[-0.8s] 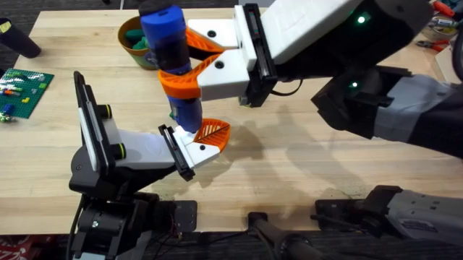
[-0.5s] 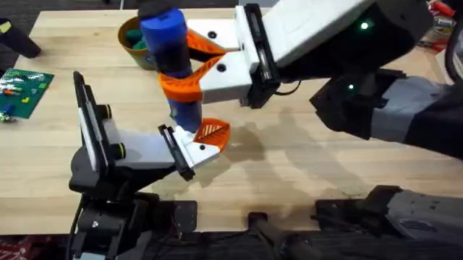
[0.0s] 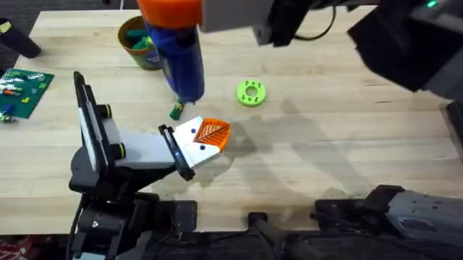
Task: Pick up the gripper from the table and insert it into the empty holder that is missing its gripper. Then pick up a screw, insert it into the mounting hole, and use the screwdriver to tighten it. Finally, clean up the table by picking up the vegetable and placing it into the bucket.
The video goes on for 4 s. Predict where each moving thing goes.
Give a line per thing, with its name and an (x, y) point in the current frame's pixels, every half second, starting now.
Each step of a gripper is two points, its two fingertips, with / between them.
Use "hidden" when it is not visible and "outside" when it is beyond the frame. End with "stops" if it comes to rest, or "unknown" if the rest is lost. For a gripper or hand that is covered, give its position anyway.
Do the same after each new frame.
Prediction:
blue electric screwdriver: (174, 30) (201, 36) (236, 46) (281, 53) (297, 65) (305, 79) (310, 88) stops
right gripper: (137, 0)/(148, 0) (173, 13)/(179, 0) (218, 41)/(220, 19) (262, 56)/(266, 34) (277, 70)/(281, 52) (286, 86)/(289, 71) (291, 100)/(294, 80) (291, 107)/(296, 73) (292, 106)/(298, 69)

